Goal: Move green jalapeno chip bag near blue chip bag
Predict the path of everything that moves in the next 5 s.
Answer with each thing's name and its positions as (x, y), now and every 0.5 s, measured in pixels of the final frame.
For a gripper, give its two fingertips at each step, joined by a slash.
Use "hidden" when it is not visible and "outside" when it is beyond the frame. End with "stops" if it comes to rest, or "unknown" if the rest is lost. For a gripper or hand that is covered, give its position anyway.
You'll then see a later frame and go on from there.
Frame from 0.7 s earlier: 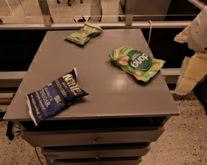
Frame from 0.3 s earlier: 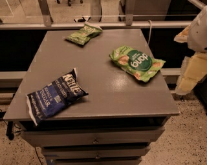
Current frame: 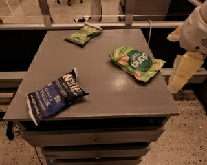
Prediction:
robot gripper: (172, 89)/(168, 38) (150, 74)/(150, 29) (128, 63)/(132, 22) (105, 54)/(115, 17) (92, 50)/(103, 17) (83, 49)/(94, 20) (77, 49)/(90, 22) (74, 50)/(87, 24) (70, 51)/(85, 26) (74, 45)/(82, 33) (76, 40)/(80, 34)

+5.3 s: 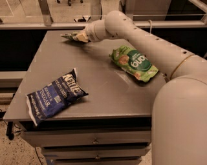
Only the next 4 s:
green jalapeno chip bag: (80, 36) (78, 37) (79, 41) (79, 46) (79, 49) (81, 54) (88, 64) stops
robot gripper: (76, 37)/(79, 33) (77, 31)/(80, 27) (80, 32)/(82, 27) (81, 36)/(83, 31) (82, 39)/(84, 34) (81, 44)/(85, 34) (81, 55)/(89, 28) (80, 57)/(91, 27) (87, 59)/(98, 28)

